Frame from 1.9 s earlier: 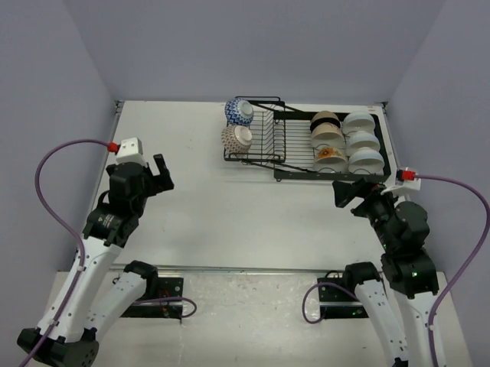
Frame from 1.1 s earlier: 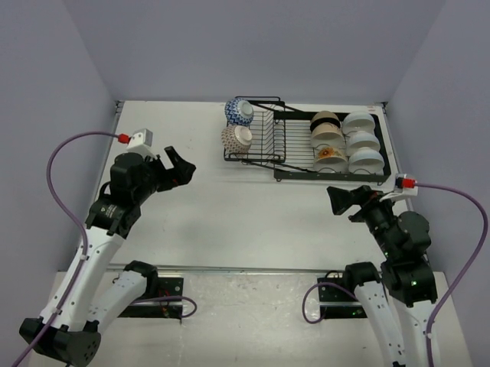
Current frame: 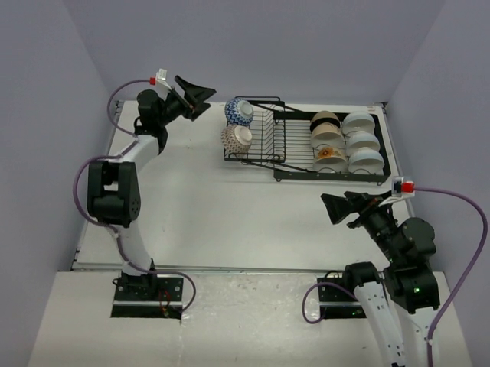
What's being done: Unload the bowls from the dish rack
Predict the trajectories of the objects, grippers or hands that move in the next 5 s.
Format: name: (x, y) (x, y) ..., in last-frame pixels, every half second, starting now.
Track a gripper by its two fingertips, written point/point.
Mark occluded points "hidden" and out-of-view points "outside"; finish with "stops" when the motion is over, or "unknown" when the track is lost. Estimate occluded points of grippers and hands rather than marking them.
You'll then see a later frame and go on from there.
blue zigzag bowl with red interior: (239, 112) (239, 112) (239, 112) (239, 112) (239, 112) (240, 112) (241, 111) (243, 109) (244, 99) (245, 74) (268, 86)
robot's left gripper: (210, 105)/(215, 92) (216, 112)/(215, 100) (226, 106)/(223, 94) (230, 107)/(224, 94) (233, 109)/(228, 98) (235, 108)/(232, 103) (238, 104)/(238, 104) (240, 100)/(240, 100) (242, 98)/(242, 98) (240, 63)/(240, 63) (260, 68)/(260, 68)

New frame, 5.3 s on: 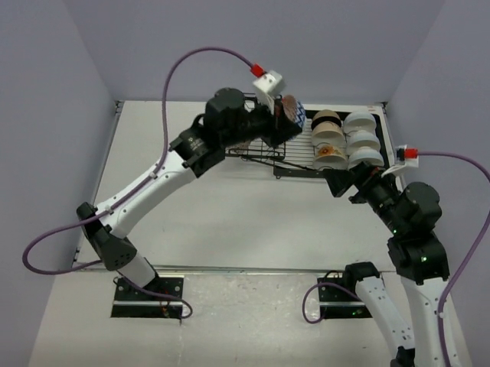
blue zigzag bowl with red interior: (292, 114) (265, 195) (264, 223) (267, 220) (287, 215) (299, 215) stops
robot's left gripper: (299, 127)/(300, 127) (260, 225)/(260, 225) (269, 248)/(269, 248) (270, 248)/(271, 248) (250, 196)/(268, 224) (180, 143)/(211, 138) (189, 134)/(210, 123) (210, 130)/(218, 120) (218, 141)/(217, 128) (223, 141)/(219, 126) (224, 137)/(218, 120)
robot's right gripper: (325, 169)/(347, 171) (317, 162)/(335, 164) (280, 218)/(289, 215) (279, 221)/(279, 220) (316, 210)/(316, 210) (311, 217)/(314, 218) (309, 202)/(334, 210) (308, 201)/(333, 204) (301, 204)/(323, 204) stops

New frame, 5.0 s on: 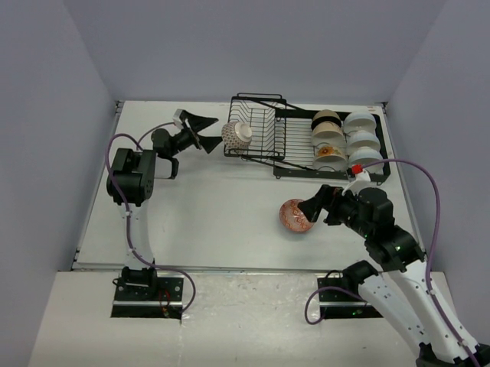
brown lattice-patterned bowl: (237, 135) (237, 135) (237, 135) (239, 135) (243, 133) (249, 127) (266, 124) (285, 152) (281, 205) (282, 213) (285, 208)
robot's left gripper: (224, 137)/(218, 121) (226, 132)/(220, 116) (232, 131)/(228, 122) (230, 127)/(230, 126) (235, 125)/(235, 125) (242, 117)/(242, 117) (254, 110)/(254, 110) (281, 149)/(281, 149) (289, 220)/(289, 220) (293, 231)/(293, 231) (289, 209)/(299, 240)
robot's right gripper: (299, 204)/(321, 204) (297, 205)/(320, 205) (297, 205)/(319, 205) (297, 206)/(319, 205) (297, 206)/(319, 205) (297, 206)/(319, 205) (311, 194)/(335, 197) (331, 155)/(360, 162) (293, 174)/(321, 172) (295, 212)/(304, 210) (299, 208)/(300, 208)

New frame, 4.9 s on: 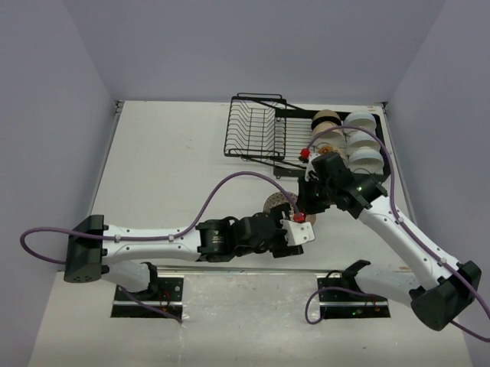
brown lattice-patterned bowl: (282, 208) (297, 206) (296, 206) (294, 210) stops
robot's left gripper: (290, 215)/(298, 239) (246, 175)/(274, 199) (238, 179)/(267, 199) (232, 172)/(262, 188) (233, 172)/(261, 186) (239, 170)/(268, 182) (200, 168)/(231, 171) (169, 185)/(200, 190) (170, 179)/(199, 183) (177, 181)/(205, 187) (183, 183)/(210, 191)
robot's right gripper: (296, 210)/(297, 210) (314, 212)/(315, 212) (308, 209)/(308, 209) (305, 210)/(311, 211) (310, 210)/(311, 211) (312, 203)/(318, 204) (330, 164)/(349, 180) (326, 157)/(333, 177) (322, 152)/(326, 168) (323, 147)/(325, 160) (324, 146)/(325, 151)

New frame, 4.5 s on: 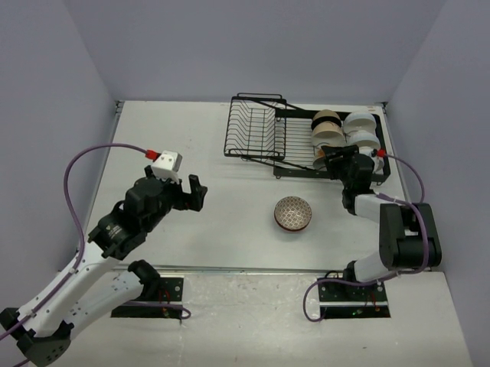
cream bowl with orange flower: (330, 158) (330, 158) (330, 158) (329, 156) (325, 153) (317, 140) (297, 141) (255, 195) (251, 204) stops
robot's left gripper: (178, 181)/(206, 187) (183, 183)/(210, 191) (185, 182)/(212, 191) (187, 182)/(213, 192) (187, 182)/(213, 192) (188, 183)/(214, 193) (161, 177)/(191, 179) (143, 178)/(174, 174) (143, 178)/(174, 174) (142, 178)/(173, 174) (147, 177)/(178, 175)
robot's right gripper: (323, 147)/(325, 159) (323, 146)/(324, 151) (325, 149)/(325, 150) (324, 151)/(325, 152) (318, 144)/(318, 144) (315, 137)/(315, 138) (275, 130)/(276, 130) (239, 212)/(240, 211) (238, 214)/(243, 209) (235, 196)/(250, 186) (311, 129)/(322, 143)

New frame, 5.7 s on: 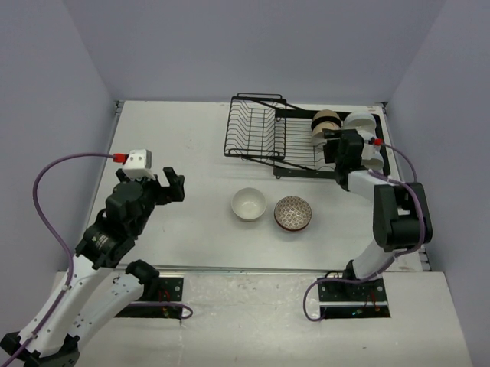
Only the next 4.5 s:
beige bowl: (328, 135) (328, 135) (328, 135) (327, 134) (324, 133) (317, 131) (313, 118) (314, 103) hidden (250, 200)
robot's left gripper: (152, 177)/(182, 176) (155, 177)/(185, 177) (155, 177)/(185, 177) (155, 176)/(185, 178) (157, 177)/(186, 178) (158, 177)/(187, 179) (159, 177)/(189, 179) (152, 176)/(182, 176) (134, 180)/(164, 174) (132, 180)/(163, 173)
robot's right gripper: (325, 130)/(325, 145) (323, 120)/(323, 127) (325, 126)/(325, 128) (324, 127)/(324, 128) (319, 126)/(320, 126) (309, 125)/(310, 126) (305, 117)/(306, 118) (271, 113)/(272, 112) (238, 192)/(240, 191) (237, 205)/(239, 204)

